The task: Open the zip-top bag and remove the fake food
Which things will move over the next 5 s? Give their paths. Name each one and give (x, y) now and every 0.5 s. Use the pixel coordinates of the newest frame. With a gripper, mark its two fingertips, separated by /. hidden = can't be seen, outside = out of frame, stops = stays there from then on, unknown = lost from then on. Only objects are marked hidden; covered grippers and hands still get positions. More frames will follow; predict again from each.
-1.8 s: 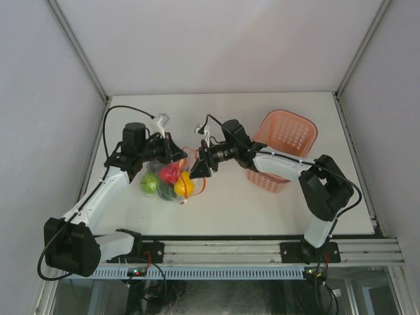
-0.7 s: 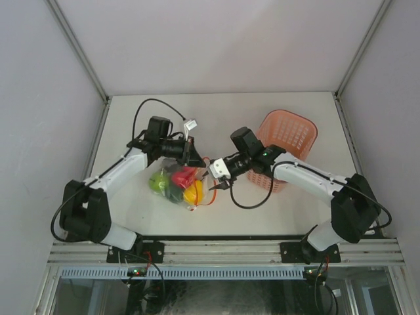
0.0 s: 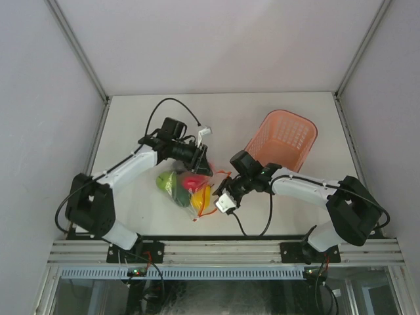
clear zip-top bag with orange seal: (192, 188) (196, 185) (194, 185) (197, 179) (199, 174) (200, 171) (202, 171) (204, 170) stops
yellow pear: (200, 198) (200, 200) (198, 201) (193, 194) (191, 191) (194, 190) (202, 192) (205, 190) stops
red and yellow mango: (196, 182) (196, 184) (196, 184) (199, 176) (201, 172) (202, 170) (205, 170) (209, 171) (212, 173) stops
green apple: (166, 182) (173, 182) (173, 177) (182, 163) (185, 155) stops
dark green avocado: (180, 195) (180, 196) (180, 195) (181, 182) (182, 174) (183, 172) (186, 172) stops
round red fruit: (202, 169) (202, 168) (201, 167) (212, 165) (217, 164) (218, 164) hidden hidden (220, 159) stops
brown kiwi: hidden (187, 173) (187, 173) (196, 166) (200, 162) (200, 161) (201, 161) (202, 161) (202, 161) (202, 161) hidden
dark plum: (178, 167) (178, 165) (179, 165) (194, 156) (203, 151) (203, 150) stops
dark plum: hidden (191, 158) (191, 158) (208, 154) (217, 152) (218, 151) (217, 150) (216, 147) stops
robot's left gripper: (209, 171)/(213, 174) (166, 180)/(182, 178) (166, 190)/(178, 182) (174, 172)/(183, 167) (176, 156)/(186, 151) (157, 153)/(170, 147) (176, 179)/(186, 179) (188, 190)/(198, 194) (189, 187)/(199, 196) (202, 203)/(212, 217) (202, 196)/(215, 205)
robot's right gripper: (218, 201)/(213, 195) (211, 201)/(204, 193) (209, 207)/(199, 195) (202, 202)/(192, 189) (196, 195)/(190, 182) (197, 194)/(192, 184) (205, 192)/(202, 183) (212, 194)/(207, 181) (221, 187)/(213, 173) (219, 184)/(215, 173) (210, 182)/(210, 182)

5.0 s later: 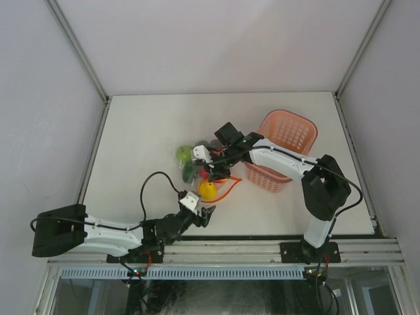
yellow pear: (207, 190) (195, 191) (192, 189) (192, 186) (191, 184) (191, 184) (187, 184) (191, 170) (195, 162) (198, 161) (200, 158)
green apple: (185, 155) (184, 152) (185, 150) (189, 146) (193, 143) stops
dark green avocado: (189, 172) (184, 170) (184, 167) (185, 163) (188, 159) (190, 159) (190, 160) (189, 160) (189, 160) hidden hidden
round red fruit: (220, 158) (217, 165) (215, 166) (217, 165) (220, 162) stops
dark plum: (202, 147) hidden hidden hidden hidden hidden hidden hidden (212, 144) stops
dark plum: (216, 145) hidden hidden hidden hidden hidden hidden hidden (226, 148) hidden hidden
robot's left gripper: (202, 195)/(215, 205) (188, 193)/(204, 198) (182, 187)/(199, 193) (182, 181)/(200, 187) (187, 177)/(199, 181) (185, 182)/(197, 186) (182, 183)/(193, 185) (190, 167)/(194, 166) (196, 160)/(196, 156) stops
robot's right gripper: (208, 182)/(208, 181) (191, 178)/(191, 178) (190, 178)/(190, 178) (190, 179)/(190, 178) (193, 176)/(193, 175) (198, 168)/(198, 168) (197, 169)/(201, 161) (217, 175)/(214, 151) (208, 173)/(207, 147) (196, 175)/(198, 150) (196, 170)/(199, 151)

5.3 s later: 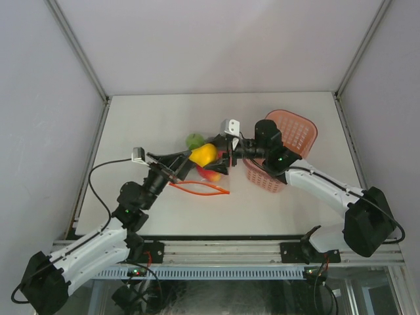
yellow pear: (203, 155) (233, 148) (263, 141) (280, 137) (282, 143) (281, 149) (268, 155) (264, 157) stops
robot's left gripper: (194, 158)/(190, 151) (178, 166)/(187, 165) (181, 178)/(194, 177) (183, 181)/(194, 181) (188, 186)/(196, 186) (191, 189)/(196, 189) (194, 191)/(196, 191) (191, 190)/(193, 190) stops
robot's right gripper: (204, 164)/(206, 146) (253, 126)/(260, 106) (280, 136)/(290, 124) (272, 140)/(285, 132) (273, 135)/(288, 129) (274, 132)/(293, 124) (258, 136)/(272, 116) (203, 185)/(206, 163) (202, 186)/(206, 167) (201, 189)/(204, 173) (205, 181)/(205, 180)

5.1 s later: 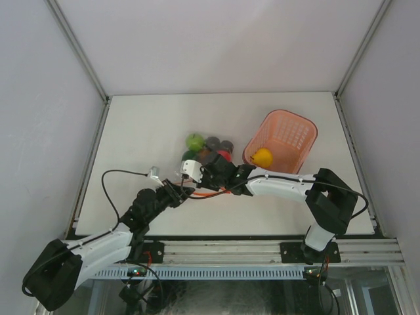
clear zip-top bag with orange seal: (204, 165) (204, 165) (205, 171) (208, 174) stops
red and yellow mango: hidden hidden (207, 180) (207, 182) (205, 183) (203, 183) (196, 184) (183, 188) (180, 187) (185, 180) (190, 173)
green apple: (195, 142) (196, 143) (202, 148) (207, 150) stops
dark green avocado: (189, 160) (189, 161) (190, 166) (194, 165) (195, 165) stops
round red fruit: (222, 159) hidden (221, 174) (223, 176) stops
brown kiwi: (205, 156) (205, 156) hidden (211, 165) hidden hidden hidden hidden (213, 167) stops
dark plum: (226, 148) (226, 147) hidden (236, 168) (236, 168) (237, 168) (238, 167) (239, 165) (238, 165) hidden hidden
robot's left gripper: (192, 188)/(193, 188) (194, 189)/(197, 186) (195, 187)/(200, 182) (197, 185)/(203, 179) (199, 185)/(206, 180) (199, 186)/(207, 180) (196, 184)/(202, 180) (178, 192)/(187, 189) (175, 191)/(184, 190) (182, 185)/(190, 186) (187, 173)/(196, 178)
robot's right gripper: (204, 181)/(205, 180) (202, 177)/(202, 177) (195, 187)/(195, 186) (205, 176)/(208, 168) (210, 176)/(210, 175) (207, 179)/(207, 179) (210, 176)/(211, 175) (211, 176)/(212, 175) (207, 177)/(209, 171) (210, 183)/(208, 172) (215, 177)/(213, 164)

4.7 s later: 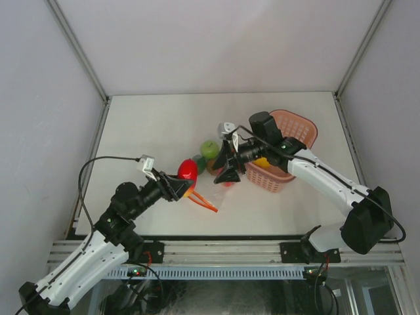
red and yellow mango: (187, 177) (192, 171) (195, 166) (199, 164) (201, 166) (227, 146) (259, 128) (283, 134) (282, 141) (279, 149) (281, 147)
robot's left gripper: (184, 177)/(192, 180) (187, 172)/(198, 177) (190, 163)/(202, 169) (198, 164)/(209, 172) (196, 163)/(209, 172) (189, 169)/(208, 182) (180, 183)/(198, 190) (173, 172)/(191, 172) (171, 137)/(188, 126) (167, 133)/(183, 121) (168, 150)/(187, 146)
robot's right gripper: (214, 180)/(212, 168) (214, 175)/(213, 161) (199, 169)/(207, 160) (193, 171)/(204, 164) (196, 169)/(204, 164) (215, 150)/(222, 145) (253, 130)/(265, 121) (276, 136)/(289, 128) (276, 140)/(289, 132) (274, 142)/(292, 133) (271, 141)/(289, 131)

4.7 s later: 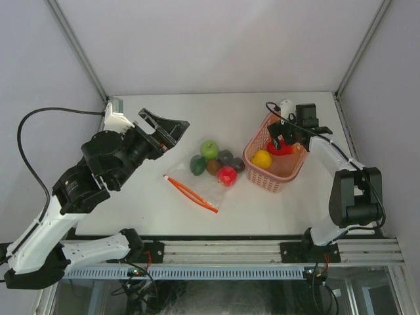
robot's left gripper: (169, 134)/(185, 122) (173, 165)/(192, 165) (179, 190)/(191, 191) (184, 191)/(195, 192) (187, 192)/(198, 194) (187, 193)/(197, 196) (190, 198)/(194, 198) (185, 207)/(185, 207) (186, 197)/(186, 197) (188, 193)/(188, 193) (191, 191)/(191, 191)
robot's right gripper: (273, 143)/(291, 133) (270, 140)/(288, 129) (271, 132)/(290, 119) (259, 129)/(271, 105) (232, 166)/(225, 138) (228, 187)/(213, 165) (232, 180)/(221, 162) (231, 177)/(222, 163) (233, 174)/(225, 162) (233, 171)/(225, 162) (232, 177)/(222, 165)

